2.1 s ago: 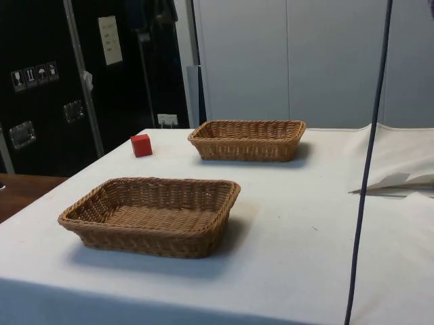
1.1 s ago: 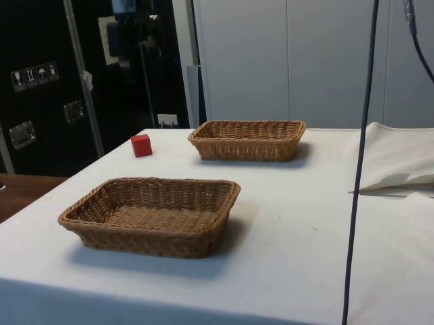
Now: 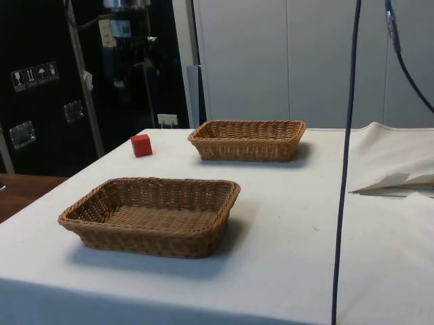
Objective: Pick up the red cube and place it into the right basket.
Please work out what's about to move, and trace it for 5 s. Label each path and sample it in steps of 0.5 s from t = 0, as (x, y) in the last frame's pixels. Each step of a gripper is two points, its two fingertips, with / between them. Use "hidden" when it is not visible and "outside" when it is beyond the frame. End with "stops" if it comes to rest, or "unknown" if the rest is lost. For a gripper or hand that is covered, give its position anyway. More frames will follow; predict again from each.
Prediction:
black two-finger gripper: (123, 101)/(154, 86) (124, 106)/(154, 93) (124, 112)/(155, 100) (127, 109)/(157, 98) (128, 112)/(158, 100) (125, 124)/(156, 113) (126, 135)/(157, 124) (127, 141)/(158, 131) (128, 147)/(158, 137) (129, 151)/(159, 141) (131, 152)/(160, 142)

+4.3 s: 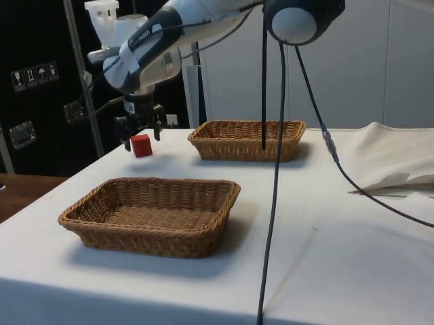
red cube: (141, 146) (141, 146) (141, 146) (141, 146) (141, 146) (141, 146) (141, 146) (141, 145) (144, 142) (144, 136) (145, 135)
black two-finger gripper: (129, 150)/(158, 140) (130, 152)/(160, 141) (130, 152)/(160, 142) (129, 152)/(159, 142) (129, 151)/(159, 141) (129, 150)/(159, 140) (129, 149)/(158, 139) (130, 148)/(156, 138) (133, 145)/(153, 137) (134, 139)/(152, 130) (135, 138)/(153, 129)

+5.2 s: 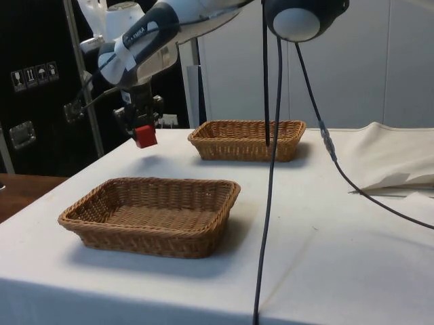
red cube: (146, 137) (145, 141) (142, 139) (142, 129) (143, 121) (142, 111) (140, 100) (140, 88) (143, 87) (147, 88) (152, 88)
black two-finger gripper: (135, 139)/(153, 131) (134, 144)/(153, 136) (132, 142)/(152, 135) (130, 132)/(152, 126) (131, 123)/(153, 118) (130, 113)/(152, 107) (129, 102)/(149, 95) (130, 91)/(150, 84) (133, 89)/(152, 83) (137, 90)/(156, 84) (142, 90)/(161, 83)

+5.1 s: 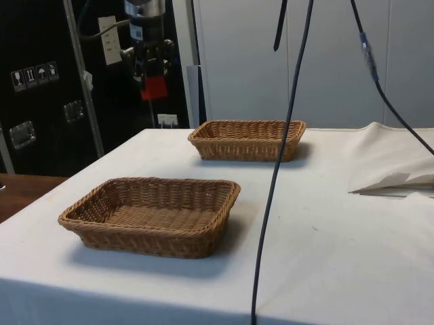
red cube: (153, 88) (157, 88) (158, 87) (158, 84) (159, 75) (158, 67) (156, 68) (157, 74) (169, 87) (188, 99) (208, 104)
black two-finger gripper: (143, 90)/(162, 83) (146, 89)/(165, 83) (147, 89)/(167, 82) (146, 85)/(167, 79) (147, 76)/(169, 70) (148, 68)/(169, 62) (146, 69)/(166, 63) (148, 76)/(166, 68) (160, 89)/(178, 81) (180, 101)/(196, 92) (200, 107)/(215, 97)

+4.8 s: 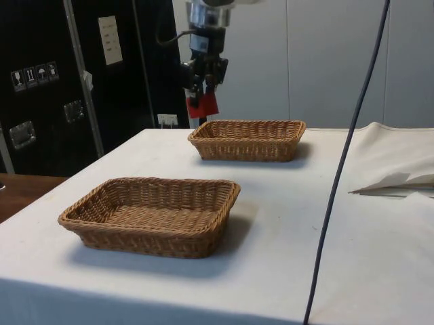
red cube: (202, 105) (216, 102) (232, 106) (242, 114) (253, 122) (254, 128) (256, 134) (256, 137) stops
black two-finger gripper: (194, 108)/(210, 98) (208, 105)/(223, 95) (224, 109)/(238, 100) (236, 117)/(249, 107) (247, 126)/(260, 114) (245, 127)/(261, 115) (243, 128)/(262, 115) (238, 124)/(259, 111) (232, 113)/(251, 102) (227, 109)/(244, 97) (219, 109)/(236, 96)

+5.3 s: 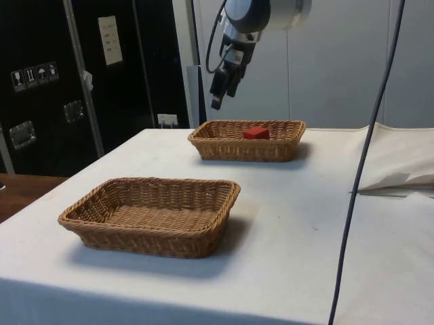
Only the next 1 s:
black two-finger gripper: (215, 108)/(231, 95) (199, 108)/(215, 95) (184, 107)/(199, 94)

